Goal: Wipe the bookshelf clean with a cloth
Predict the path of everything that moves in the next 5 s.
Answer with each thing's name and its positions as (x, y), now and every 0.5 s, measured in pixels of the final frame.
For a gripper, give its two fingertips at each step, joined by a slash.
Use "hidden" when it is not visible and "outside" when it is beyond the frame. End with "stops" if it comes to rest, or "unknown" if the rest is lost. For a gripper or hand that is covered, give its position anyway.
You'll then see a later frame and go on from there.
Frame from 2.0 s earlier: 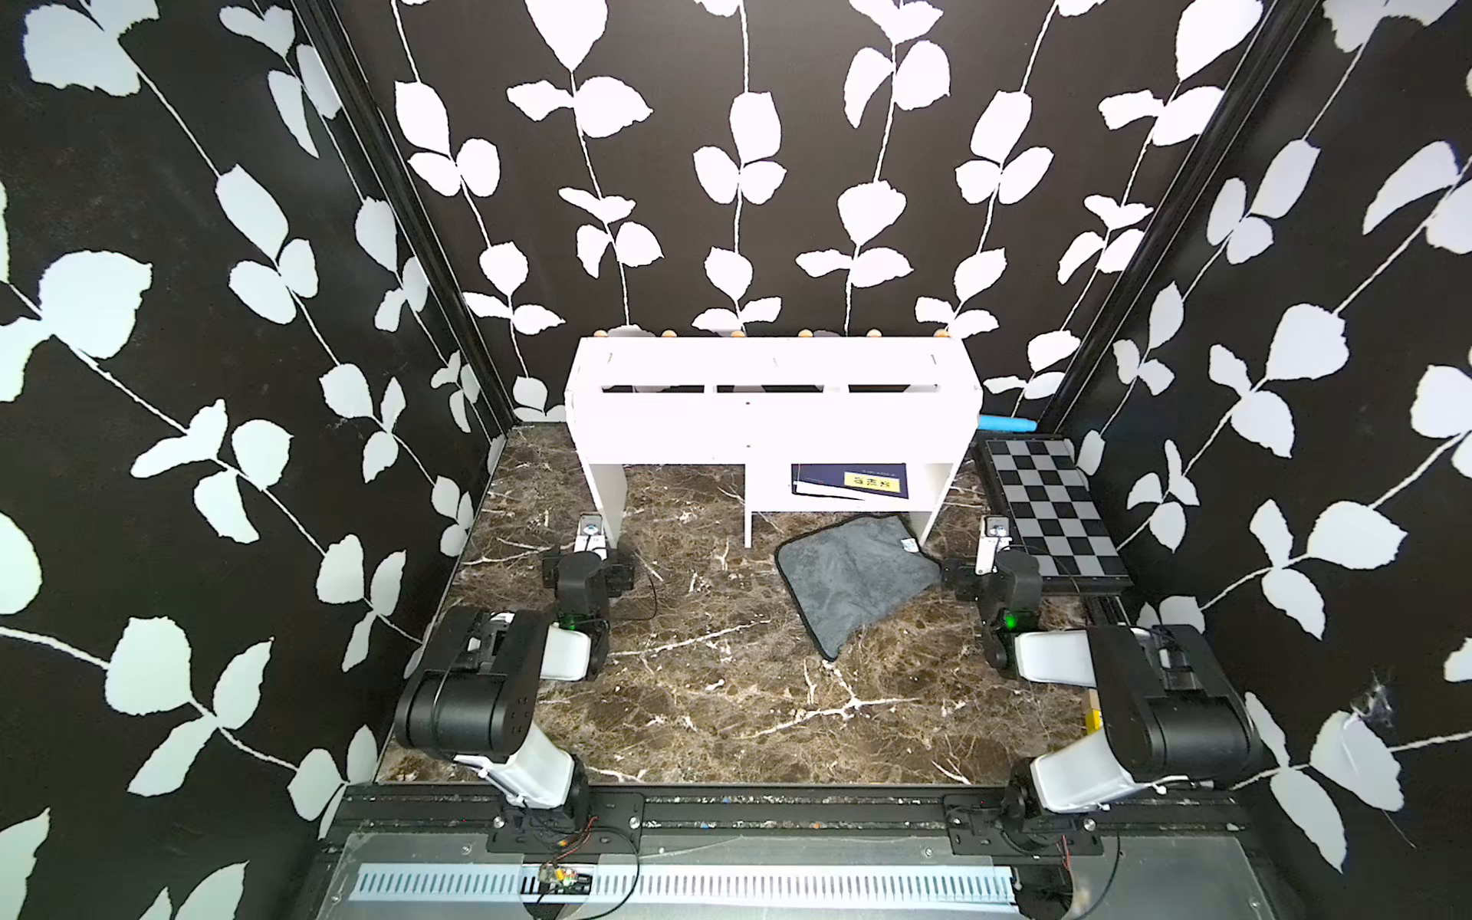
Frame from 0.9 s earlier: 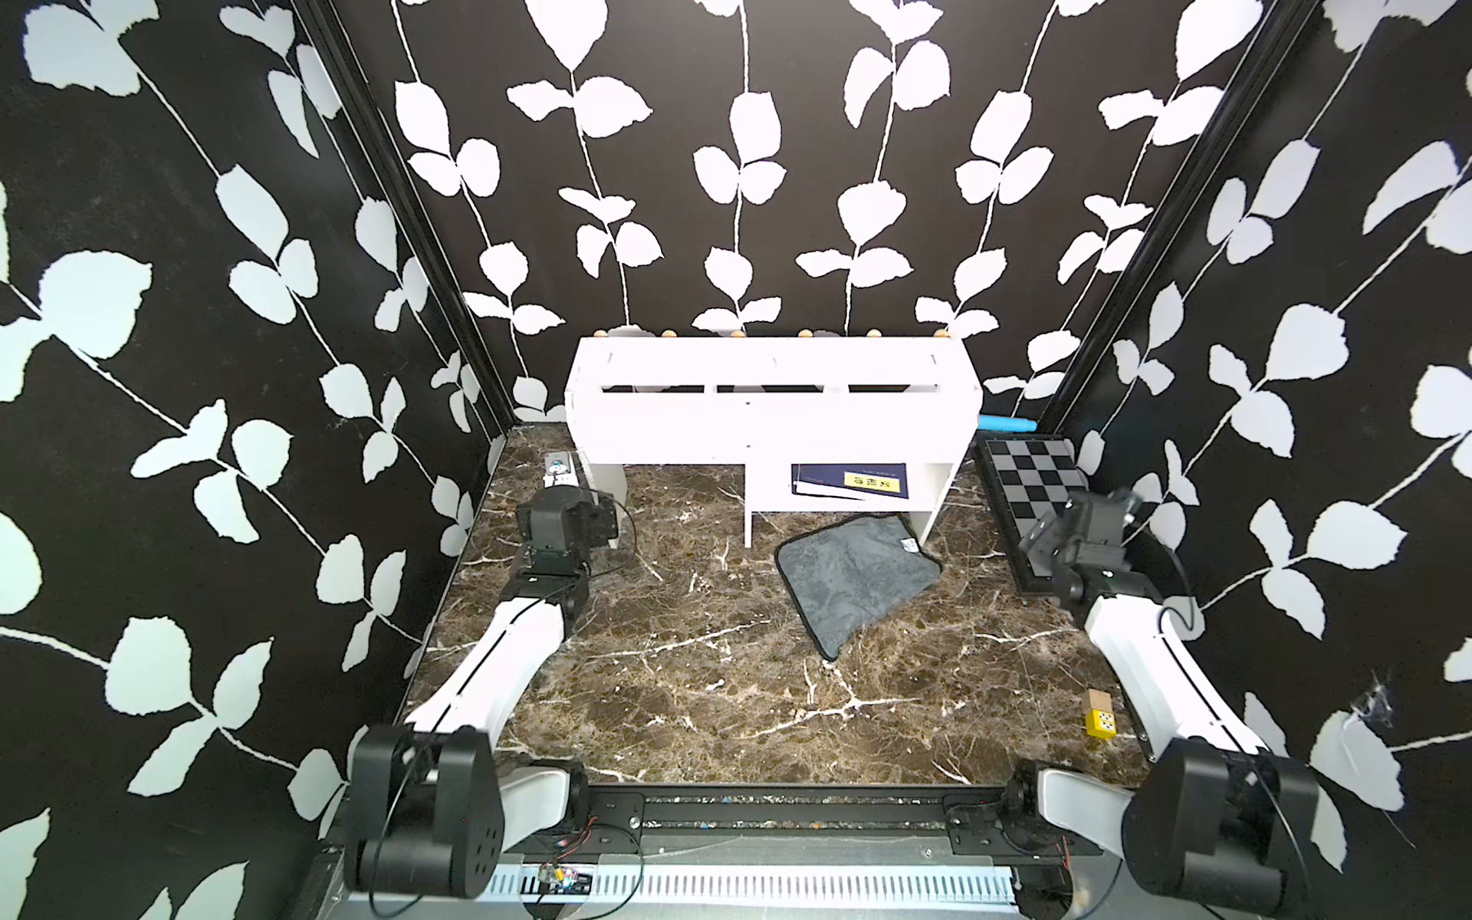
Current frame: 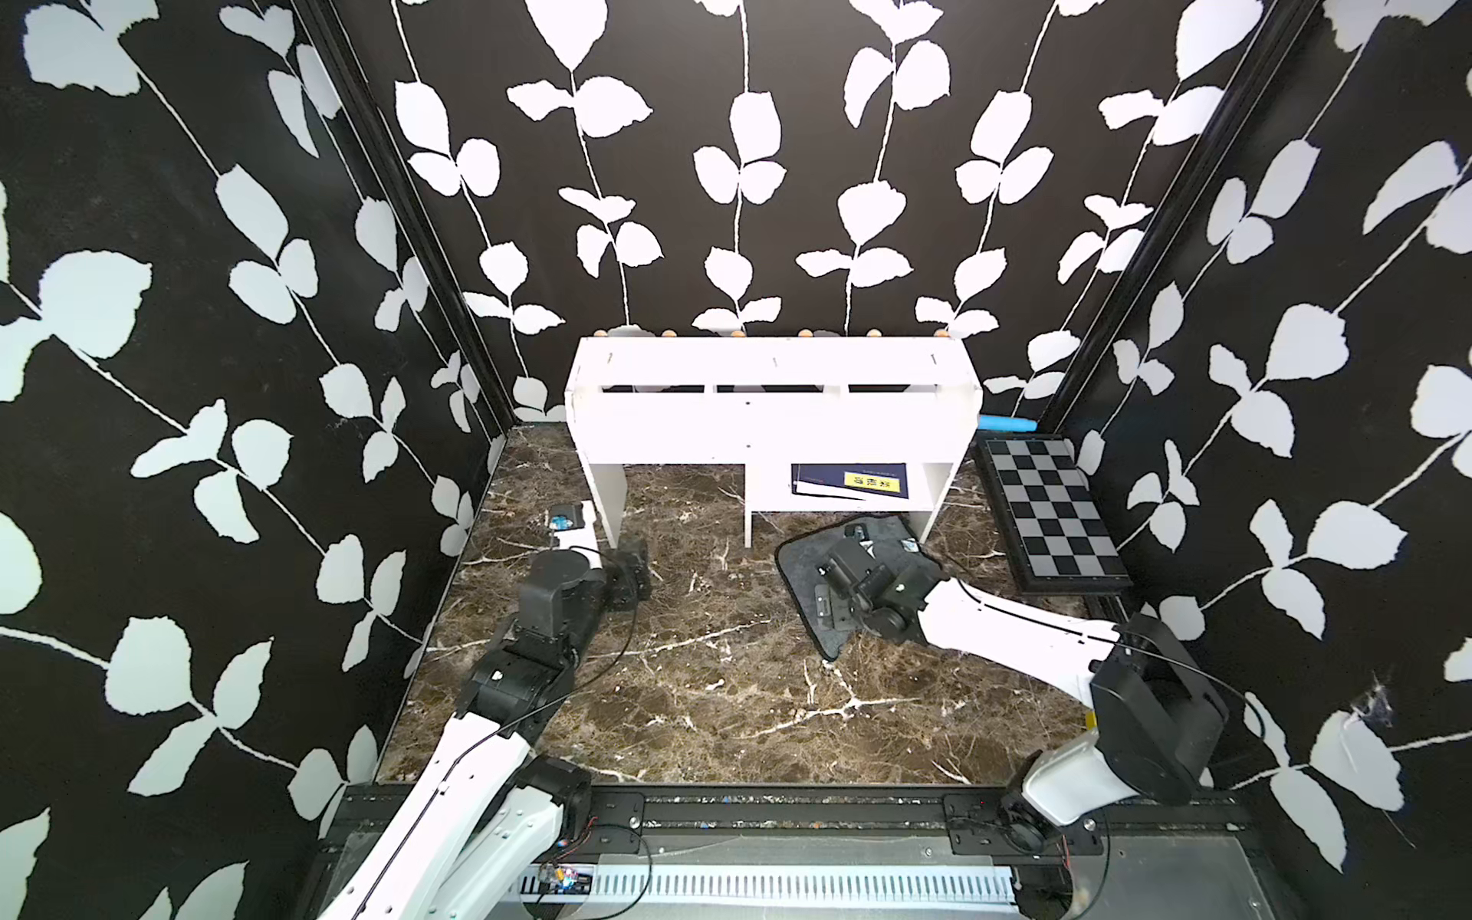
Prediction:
grey cloth: (853, 577) (853, 577) (856, 580) (861, 566) (881, 552) (904, 508) (920, 508) (890, 559) (897, 563) (899, 567) (798, 513)
robot's left gripper: (594, 548)/(643, 542) (622, 542)/(672, 539) (642, 499)/(693, 502) (682, 495)/(731, 503) (714, 539)/(761, 551) (703, 542)/(752, 553) (692, 547)/(742, 554) (663, 573)/(715, 572) (654, 579)/(707, 575) (646, 575)/(699, 570) (640, 579)/(694, 573)
robot's right gripper: (829, 600)/(885, 597) (830, 604)/(853, 602) (856, 604)/(857, 604) (890, 548)/(891, 548) (892, 537)/(893, 537) (931, 488)/(932, 489) (952, 487)/(953, 488) (900, 545)/(900, 545) (895, 545)/(947, 561) (905, 561)/(905, 561) (802, 494)/(805, 494)

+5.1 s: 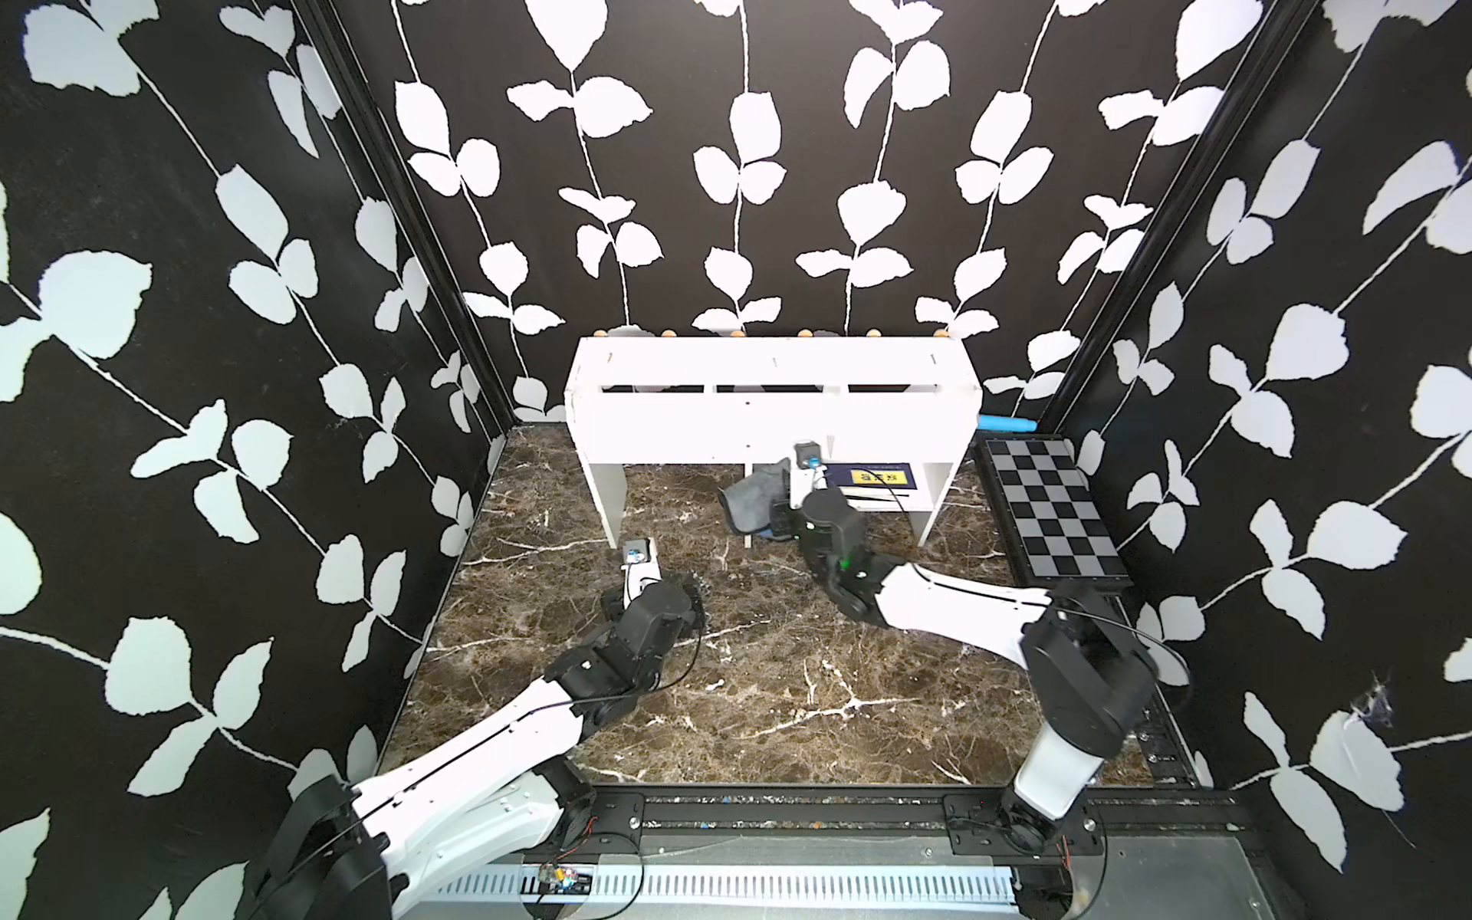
grey cloth: (773, 499) (731, 520) (777, 546) (882, 520) (882, 521) (823, 559) (786, 570) (758, 569) (725, 546) (722, 518) (728, 504)
robot's left gripper: (635, 583)/(689, 576) (599, 616)/(656, 599) (617, 607)/(674, 592) (691, 552)/(701, 548) (552, 447)/(607, 428) (516, 437)/(571, 420) (551, 415)/(578, 408) (579, 424)/(584, 424) (582, 441)/(587, 440) stops
robot's right gripper: (781, 473)/(784, 473) (718, 501)/(720, 499) (763, 527)/(765, 526) (881, 486)/(884, 486) (903, 494)/(906, 493) (819, 542)/(822, 541) (783, 557)/(785, 555) (759, 549)/(762, 548) (693, 517)/(696, 515) (716, 502)/(717, 501) (715, 474)/(716, 472)

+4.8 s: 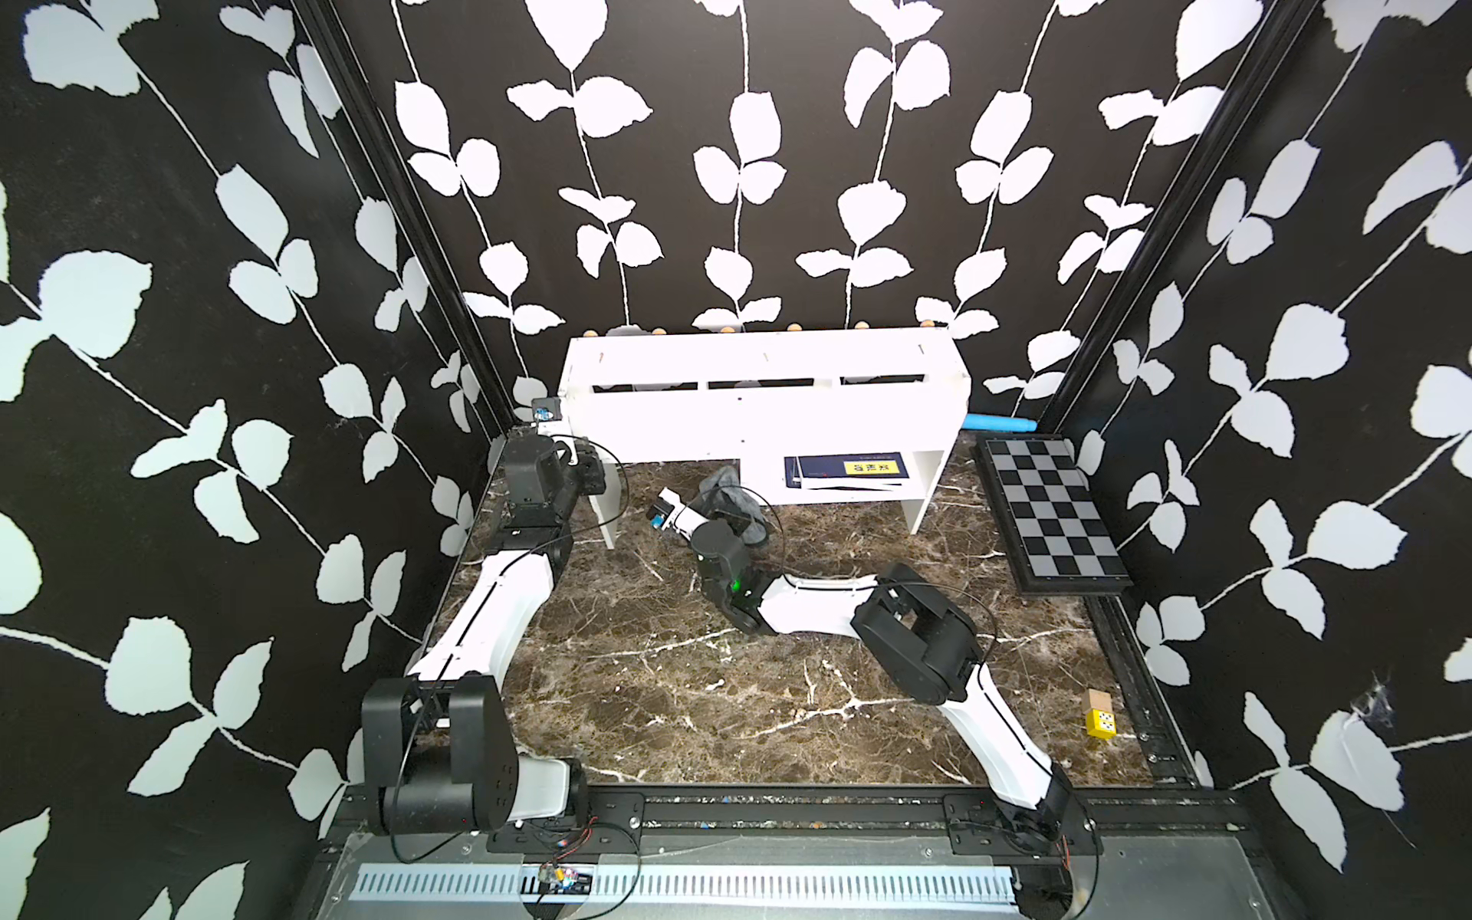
grey cloth: (729, 506) (727, 499) (727, 504) (731, 549) (737, 586) (738, 593) (738, 593) (738, 593) (738, 593) (738, 593) (721, 556)
robot's left gripper: (582, 441)/(587, 441) (582, 441)/(587, 441) (582, 441)/(587, 441) (582, 441)/(587, 441) (581, 442)/(587, 441) (581, 442)/(587, 441) (582, 440)/(588, 440) (578, 441)/(595, 438) (557, 502)/(604, 492) (707, 595)/(752, 593) (727, 574)/(728, 574)
robot's right gripper: (715, 488)/(716, 487) (717, 476)/(719, 474) (723, 503)/(724, 502) (716, 507)/(731, 498) (845, 451)/(902, 444) (944, 391)/(988, 408) (944, 395)/(949, 395) (948, 407)/(954, 408) stops

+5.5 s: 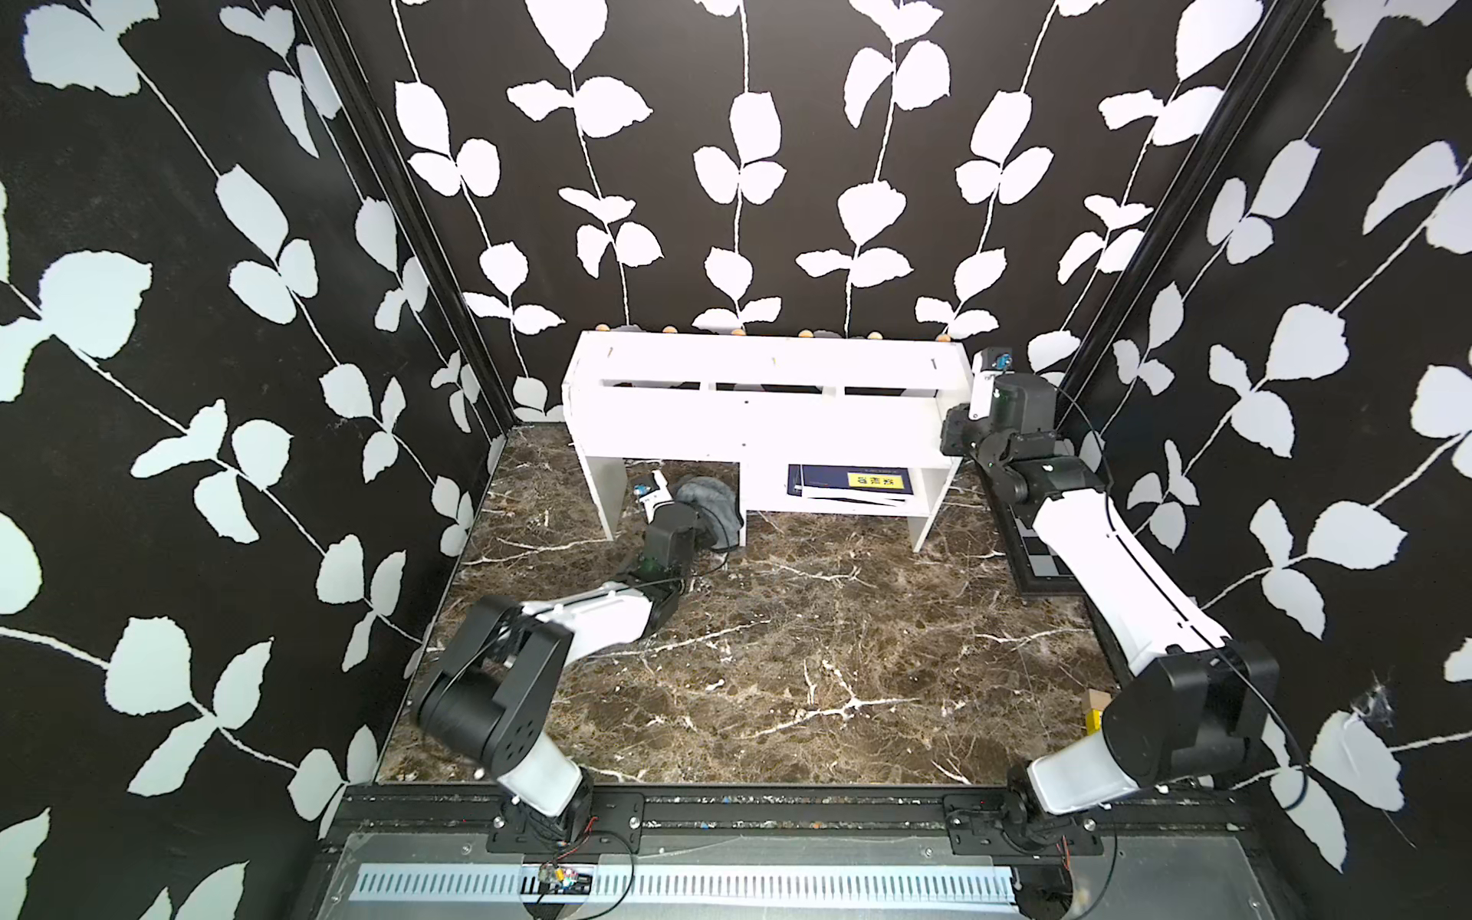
grey cloth: (702, 515) (712, 524) (711, 502) (716, 499) (722, 506) (724, 493) (727, 501) (733, 531) (746, 533) (656, 514) (646, 494)
robot's left gripper: (691, 505)/(692, 504) (720, 516)/(721, 516) (732, 473)/(733, 473) (735, 482)/(735, 482) (742, 496)/(742, 496) (745, 482)/(746, 481) (749, 490)/(750, 490) (750, 527)/(751, 527) (728, 513)/(729, 513) (664, 507)/(665, 507) (627, 487)/(628, 487)

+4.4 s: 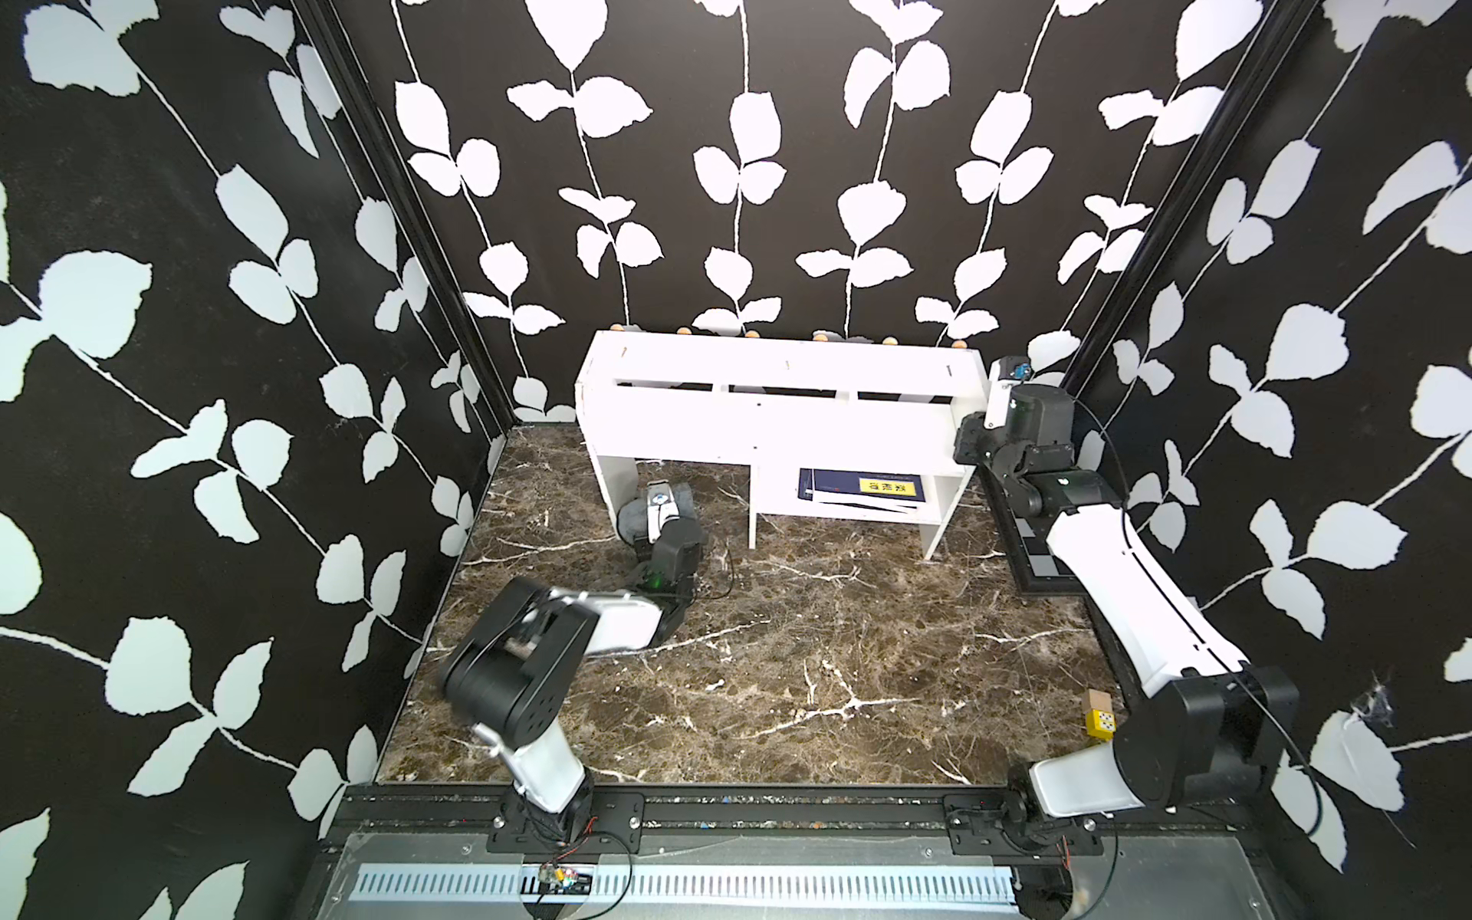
grey cloth: (658, 517) (646, 492) (654, 507) (693, 517) (731, 528) (767, 522) (809, 495) (863, 470) (914, 452) (918, 444) (901, 432)
robot's left gripper: (664, 512)/(665, 512) (629, 489)/(630, 489) (628, 517)/(629, 516) (650, 516)/(651, 516) (709, 519)/(709, 519) (759, 509)/(759, 509) (756, 512)/(767, 520) (563, 427)/(633, 420) (547, 440)/(602, 429) (570, 424)/(606, 416) (588, 419)/(598, 417)
robot's right gripper: (962, 420)/(969, 421) (966, 420)/(973, 421) (962, 411)/(969, 412) (935, 443)/(981, 450) (813, 521)/(854, 498) (761, 532)/(787, 522) (778, 512)/(780, 512) (924, 418)/(928, 418) (915, 457)/(919, 457) (922, 448)/(925, 449) (891, 435)/(894, 436)

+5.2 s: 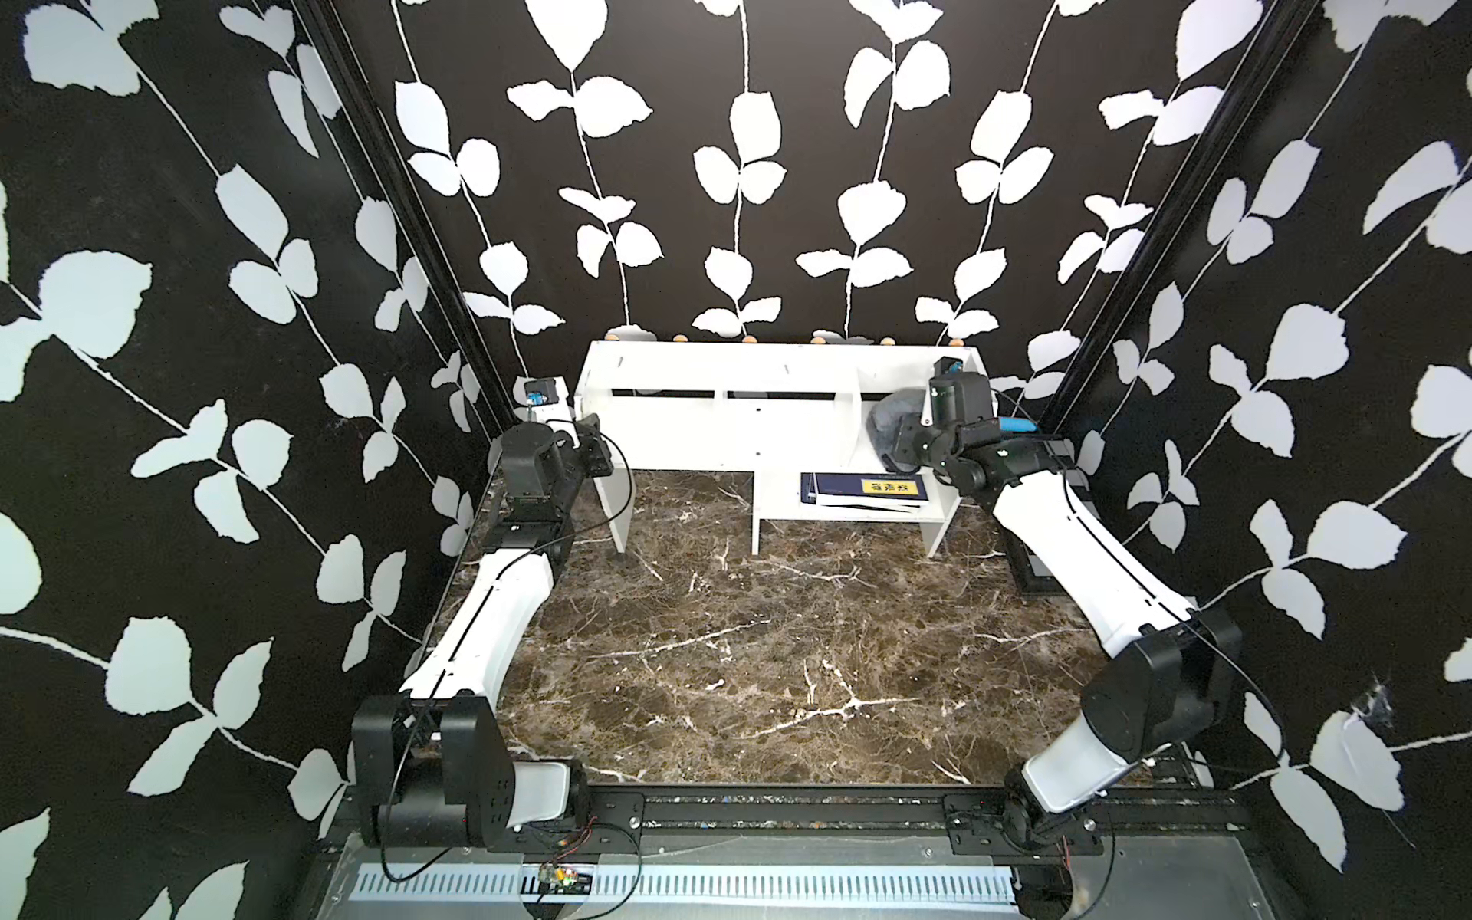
grey cloth: (904, 430) (922, 426) (888, 414) (925, 412) (899, 442) (903, 426) (927, 428) (928, 416) (929, 405) (926, 421) (915, 407)
robot's right gripper: (906, 432)/(909, 432) (918, 428)/(922, 428) (876, 414)/(879, 414) (933, 409)/(936, 410) (902, 445)/(906, 446) (895, 425)/(899, 425) (924, 442)/(928, 443) (886, 426)/(890, 426) (929, 398)/(933, 398) (935, 436)/(939, 436) (918, 406)/(922, 408)

